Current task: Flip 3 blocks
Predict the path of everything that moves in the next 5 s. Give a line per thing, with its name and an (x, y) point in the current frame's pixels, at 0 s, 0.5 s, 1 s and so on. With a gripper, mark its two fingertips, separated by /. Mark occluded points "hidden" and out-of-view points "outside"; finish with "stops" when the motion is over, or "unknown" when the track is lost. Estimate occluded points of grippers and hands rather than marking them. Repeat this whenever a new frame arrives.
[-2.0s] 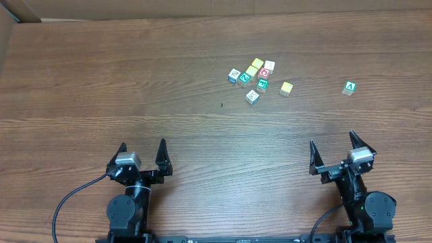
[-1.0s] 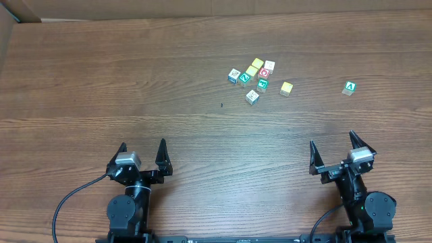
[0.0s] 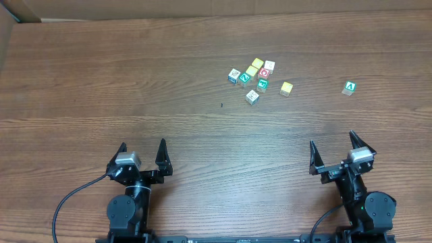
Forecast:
robot's left gripper: (126, 145)/(160, 141) (126, 145)/(160, 141) (126, 145)/(160, 141) (126, 145)/(160, 141) (127, 145)/(161, 142) (124, 140)/(159, 138) (115, 139)/(154, 139) (104, 124)/(147, 120) (133, 106)/(169, 99) (170, 119)/(170, 119) (189, 118)/(200, 117)
robot's right gripper: (312, 141)/(349, 132) (312, 141)/(349, 132) (312, 141)/(349, 132) (310, 143)/(346, 132) (307, 144)/(342, 132) (306, 144)/(341, 133) (315, 142)/(353, 129) (325, 119)/(364, 105) (309, 87)/(342, 87) (311, 95)/(316, 96) (289, 84)/(310, 85)

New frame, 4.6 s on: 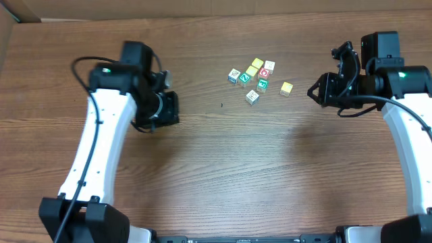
yellow-topped wooden block: (286, 89) (286, 89) (286, 89) (285, 89) (284, 89) (283, 89) (282, 88) hidden hidden hidden (277, 122)
robot's left gripper: (177, 121)/(177, 121) (186, 118)/(203, 117) (179, 121)/(211, 119) stops
robot's right gripper: (308, 93)/(318, 95) (283, 84)/(303, 85) (282, 84)/(299, 90) (277, 85)/(292, 91) (280, 83)/(292, 88) (279, 82)/(294, 89) (279, 84)/(291, 89) (277, 86)/(289, 91) (279, 87)/(288, 89) (281, 91)/(290, 94) (275, 119)/(284, 121)

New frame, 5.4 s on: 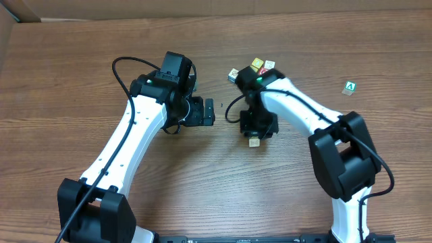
robot's right gripper: (249, 139)/(259, 139) (243, 144)/(266, 144) (253, 118)/(276, 118) (272, 134)/(272, 134) (263, 144)/(263, 144) (260, 146)/(261, 146) (257, 124)/(276, 130) (243, 83)/(262, 94) (248, 87)/(261, 97) (250, 94)/(259, 102) (251, 97)/(258, 102)

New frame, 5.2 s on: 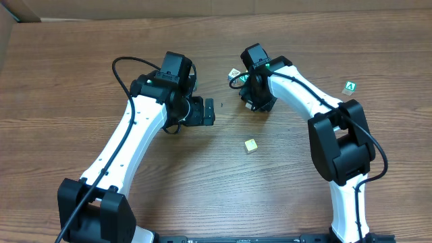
white picture block: (250, 103) (243, 122) (235, 141) (232, 148) stops
robot's left gripper: (179, 121)/(211, 118) (135, 124)/(165, 108) (131, 124)/(159, 107) stops
robot's right gripper: (249, 101)/(257, 105) (248, 114)/(257, 116) (228, 144)/(239, 143) (224, 135)/(237, 134) (221, 135)/(221, 135) (219, 132)/(219, 132) (218, 131)/(218, 131) (217, 130)/(217, 130) (218, 132)/(218, 132) (220, 133)/(220, 133) (227, 138)/(227, 138)

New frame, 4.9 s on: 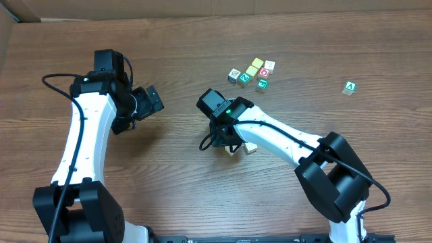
robot's right gripper: (227, 138)/(227, 138) (229, 139)/(229, 139) (233, 142)/(233, 142) (222, 140)/(222, 140) (226, 151)/(226, 151) (230, 150)/(230, 150) (233, 152)/(233, 152) (234, 152)/(234, 152) (235, 154)/(236, 153) (242, 156)/(242, 156) (242, 158)/(242, 158)

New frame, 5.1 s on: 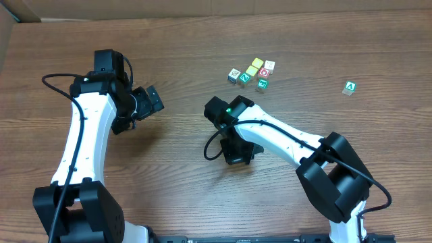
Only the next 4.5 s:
robot's right gripper: (244, 160)/(244, 160) (246, 162)/(246, 162) (243, 160)/(243, 160) (243, 158)/(243, 158) (249, 161)/(249, 161) (270, 129)/(270, 129) (260, 141)/(260, 141) (259, 146)/(259, 146) stops

